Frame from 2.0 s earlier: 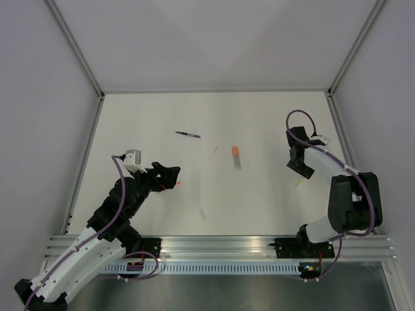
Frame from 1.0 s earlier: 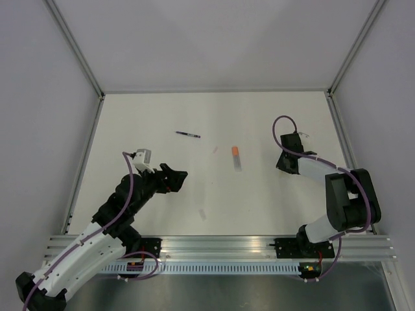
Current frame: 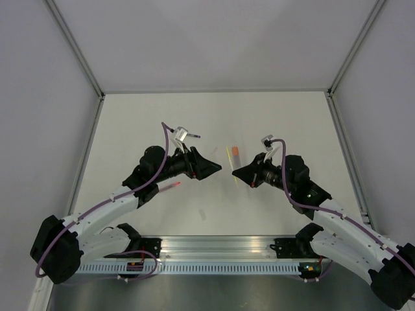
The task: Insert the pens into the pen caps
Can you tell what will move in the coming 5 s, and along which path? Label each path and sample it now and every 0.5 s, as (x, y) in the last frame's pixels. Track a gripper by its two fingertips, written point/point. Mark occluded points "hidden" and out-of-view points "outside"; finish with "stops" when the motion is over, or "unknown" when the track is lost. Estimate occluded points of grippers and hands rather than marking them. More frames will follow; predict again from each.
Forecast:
yellow highlighter pen: (231, 165) (228, 173) (227, 175) (235, 163) (260, 146) (271, 143) (269, 145) (268, 146) (265, 147) (263, 148) (262, 148)
clear yellowish pen cap: (215, 150) (215, 150) (215, 150) (215, 150) (215, 150) (215, 150) (215, 150) (215, 150) (215, 150) hidden (213, 165)
robot's left gripper: (211, 162)/(221, 166) (223, 160)/(228, 161) (230, 161)/(230, 161) (219, 159)/(228, 159) (195, 149)/(210, 141) (201, 139)/(219, 141) (210, 136)/(220, 138) (216, 145)/(225, 147) (221, 150)/(229, 153) (221, 156)/(228, 159) (208, 141)/(221, 140)
robot's right gripper: (234, 171)/(234, 171) (229, 177)/(229, 177) (223, 183)/(225, 182) (231, 175)/(231, 175) (253, 157)/(253, 157) (260, 155)/(260, 155) (258, 159)/(258, 159) (259, 159)/(259, 159) (257, 160)/(257, 160) stops

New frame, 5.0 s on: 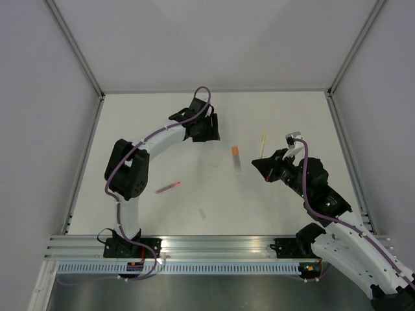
yellow highlighter pen: (262, 148) (262, 149) (262, 149) (262, 149) (262, 149) (256, 151) (235, 164) (225, 171) stops
clear yellowish pen cap: (213, 165) (211, 169) (210, 170) (210, 170) hidden hidden (219, 141) (226, 143) (223, 145) stops
robot's left gripper: (206, 141)/(219, 139) (201, 169)/(213, 157) (202, 174)/(210, 161) (205, 177)/(210, 166) (207, 178)/(209, 173) (206, 176)/(206, 176) (211, 145)/(211, 145) (227, 142)/(227, 142) (225, 143)/(225, 143) stops
robot's right gripper: (255, 161)/(255, 161) (254, 161)/(254, 161) (255, 161)/(255, 161) (255, 161)/(255, 161) (255, 161)/(255, 161) (253, 162)/(253, 162) (230, 178)/(230, 178) (222, 185)/(222, 185) stops

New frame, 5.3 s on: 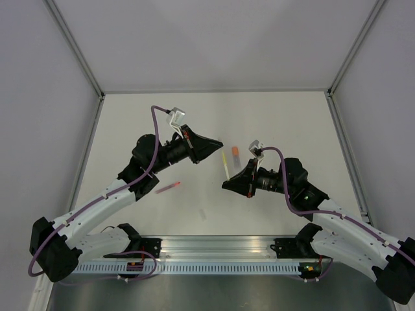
yellow highlighter pen: (227, 170) (227, 170) (227, 172) (226, 173) (225, 173) (225, 174) (222, 173) (220, 166) (234, 160) hidden (246, 156)
clear yellowish pen cap: (221, 144) (222, 149) (222, 154) (222, 156) (221, 155) (221, 156) (216, 155) (214, 150) (230, 145) (243, 145) (244, 145)
robot's left gripper: (222, 142)/(222, 142) (223, 147)/(223, 147) (223, 152)/(223, 152) (222, 156)/(224, 158) (222, 147)/(225, 150) (225, 151)/(225, 151) (217, 153)/(217, 153) (214, 148)/(214, 148) (203, 138)/(215, 141) (187, 169)/(202, 170) (185, 165)/(200, 167)
robot's right gripper: (223, 184)/(223, 184) (223, 184)/(223, 184) (224, 185)/(224, 185) (223, 187)/(223, 187) (223, 188)/(223, 188) (223, 188)/(223, 188) (221, 186)/(221, 186) (218, 182)/(218, 182) (229, 168)/(229, 168) (252, 166)/(253, 166) (247, 163)/(252, 162)

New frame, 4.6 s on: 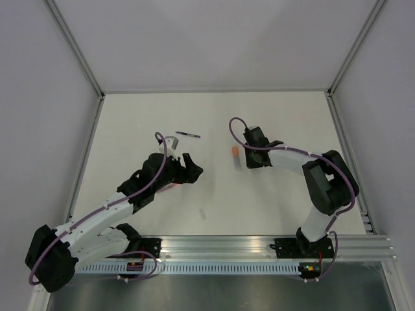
pink highlighter pen: (168, 187) (168, 187) (168, 187) (168, 187) (168, 187) (168, 187) (169, 188) (189, 162) (198, 157) (201, 155) (202, 156)
robot's left gripper: (186, 168)/(202, 169) (184, 166)/(199, 167) (176, 177)/(192, 175) (168, 160)/(184, 154) (167, 173)/(176, 176) (165, 186)/(170, 189) (169, 189)/(169, 189) (190, 163)/(190, 163) (205, 156)/(205, 156) (202, 157)/(202, 157) (202, 158)/(202, 158)
robot's right gripper: (250, 165)/(253, 165) (247, 163)/(252, 162) (248, 156)/(253, 156) (243, 171)/(249, 170) (239, 167)/(244, 166) (238, 167)/(243, 166) (238, 168)/(244, 166) (225, 174)/(233, 168) (208, 174)/(214, 166) (199, 171)/(202, 167) (199, 169)/(199, 169)

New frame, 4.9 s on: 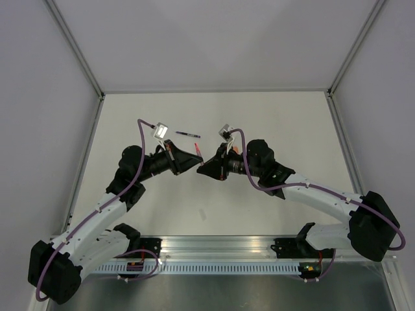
pink highlighter pen: (200, 156) (216, 151) (236, 155) (238, 157) (241, 157) (240, 161) (240, 165) (259, 158) (270, 157) (270, 160) (268, 162)
robot's left gripper: (202, 158)/(202, 158) (194, 159)/(202, 160) (192, 199)/(202, 197) (193, 192)/(203, 187) (181, 181)/(192, 173) (174, 165)/(187, 157) (190, 166)/(203, 163) (195, 173)/(207, 171) (196, 175)/(208, 173) (168, 172)/(180, 163) (141, 181)/(145, 162)
robot's right gripper: (198, 169)/(199, 168) (214, 162)/(214, 162) (235, 167)/(235, 167) (236, 169)/(236, 169) (243, 165)/(243, 165) (255, 160)/(256, 160) (236, 175)/(236, 175) (249, 169)/(249, 169) (265, 167)/(265, 167) (263, 170)/(264, 169) (259, 173)/(259, 173)

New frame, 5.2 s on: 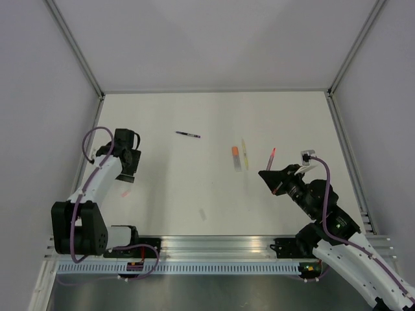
pink highlighter pen: (270, 161) (269, 161) (267, 162) (266, 163) (266, 163) (267, 163) (267, 163) (257, 165) (227, 176) (213, 178) (211, 176)
clear pink pen cap: (126, 193) (126, 193) (126, 193) (126, 193) (126, 193) (126, 193) (128, 193) (154, 170) (187, 150) (203, 155) (201, 156)
robot's left gripper: (132, 177)/(136, 161) (140, 126)/(153, 124) (115, 177)/(127, 184) (118, 183)/(127, 189) (122, 187)/(130, 192) (124, 191)/(129, 195) (127, 194)/(128, 194) (154, 170)/(155, 170) (195, 149)/(196, 149) (202, 152)/(202, 152) (201, 153)/(202, 154)
robot's right gripper: (261, 171)/(261, 171) (257, 172)/(257, 172) (256, 174)/(256, 174) (256, 174)/(256, 174) (257, 174)/(257, 174) (257, 175)/(257, 175) (258, 174)/(258, 174) (251, 176)/(251, 176) (222, 191)/(222, 191) (212, 190)/(212, 189) (210, 188)/(210, 188)

